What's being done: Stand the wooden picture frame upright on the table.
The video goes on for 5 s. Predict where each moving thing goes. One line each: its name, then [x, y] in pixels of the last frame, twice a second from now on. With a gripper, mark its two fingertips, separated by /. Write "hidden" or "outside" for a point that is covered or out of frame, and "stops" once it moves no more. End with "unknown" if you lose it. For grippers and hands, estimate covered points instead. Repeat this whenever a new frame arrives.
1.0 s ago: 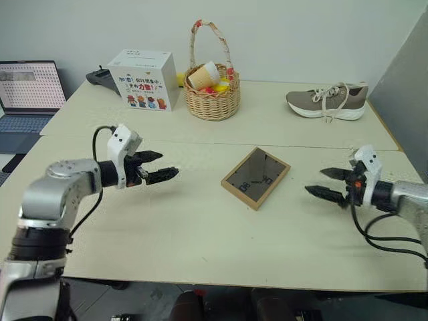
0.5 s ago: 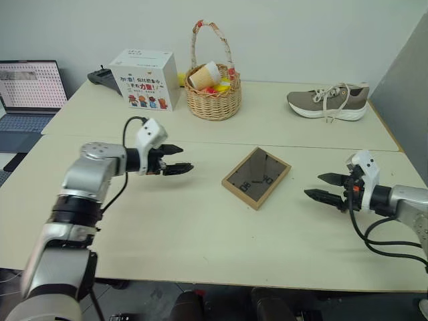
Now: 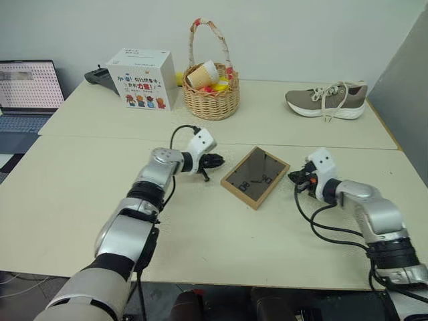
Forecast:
wooden picture frame: [256, 178] [241, 185] [224, 203] [218, 213] [215, 214] [209, 211] [207, 204] [205, 180] [212, 173] [216, 170] [217, 173]
left gripper: [223, 158]/[225, 161] [221, 176]/[222, 179] [192, 201]/[192, 206] [177, 221]/[177, 225] [202, 233]/[198, 236] [217, 227]/[213, 232] [211, 222]/[207, 227] [205, 202]/[202, 206] [208, 197]/[204, 200] [210, 196]/[206, 199] [212, 198]/[207, 201]
right gripper: [288, 174]/[288, 177] [266, 177]/[266, 180] [254, 187]/[255, 190] [256, 196]/[257, 198] [240, 204]/[241, 207] [235, 202]/[236, 205] [241, 190]/[242, 192] [240, 161]/[240, 163] [216, 169]/[226, 154] [225, 166]/[229, 153] [276, 119]/[264, 152]

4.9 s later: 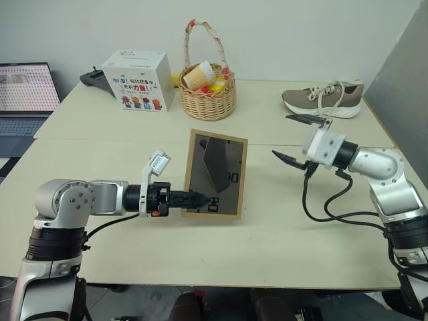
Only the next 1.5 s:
wooden picture frame: [215, 175] [223, 168] [219, 168] [216, 169]
left gripper: [210, 199]/[206, 202] [218, 194]/[213, 197] [204, 178]/[200, 182] [190, 162]/[187, 167]
right gripper: [285, 116]/[272, 150] [239, 131]/[235, 158] [238, 141]/[234, 162] [237, 150]/[233, 165]

